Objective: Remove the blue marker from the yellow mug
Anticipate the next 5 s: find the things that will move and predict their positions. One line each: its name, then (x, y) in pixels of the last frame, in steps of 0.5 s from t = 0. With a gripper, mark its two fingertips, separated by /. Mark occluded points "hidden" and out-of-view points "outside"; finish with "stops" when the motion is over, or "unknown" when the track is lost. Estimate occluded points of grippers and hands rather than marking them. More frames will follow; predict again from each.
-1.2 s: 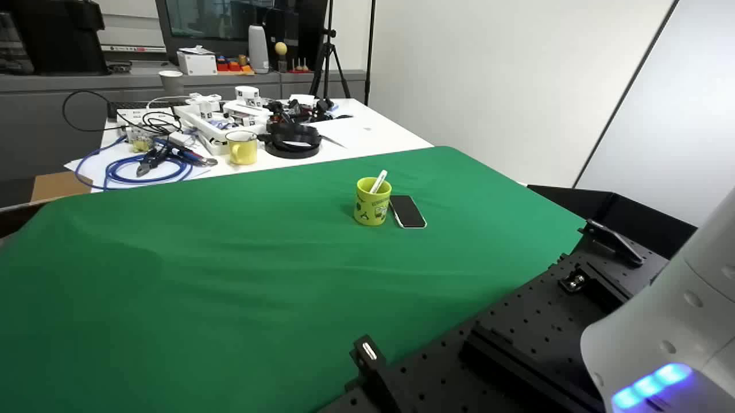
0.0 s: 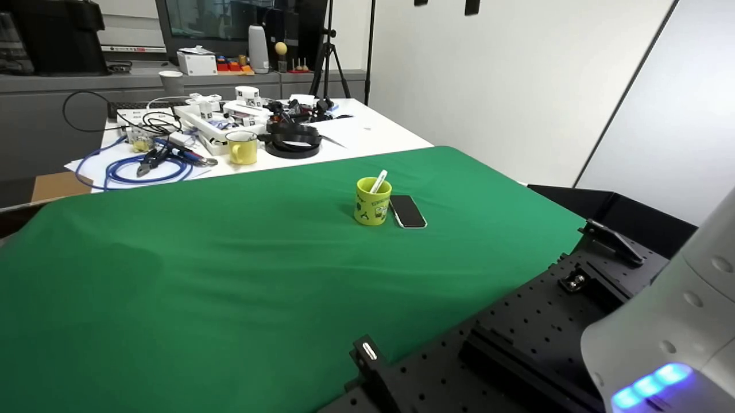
gripper: (468, 14)/(422, 6) (459, 106)/(417, 102) (453, 110)/(413, 106) (429, 92)/(391, 83) (408, 93)/(374, 82) (403, 128)/(371, 122) (405, 137)/(373, 131) (417, 173)/(386, 168) (409, 166)/(378, 159) (398, 172)/(368, 163) (388, 184)/(364, 176)

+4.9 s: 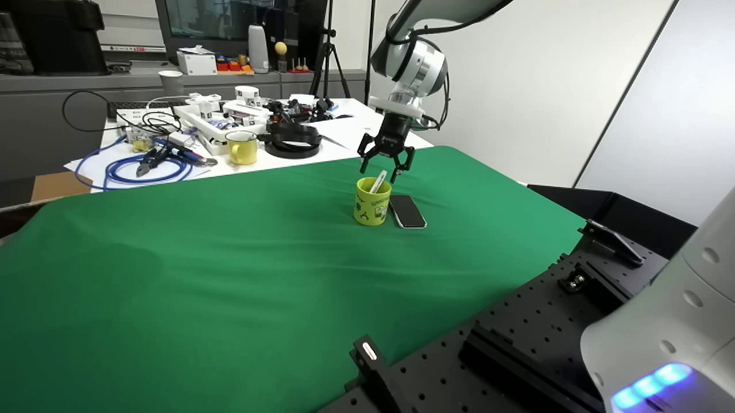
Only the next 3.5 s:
white marker with blue cap: (371, 195) (369, 192) (371, 182) (370, 145) (356, 129) (334, 167) (325, 190) (317, 212)
gripper: (391, 182)/(363, 173) (383, 181)/(370, 176) (381, 176)/(376, 174) (378, 140)/(373, 137) (364, 121)/(359, 118) (343, 162)/(337, 159) (331, 190)/(326, 188) (336, 178)/(320, 171)

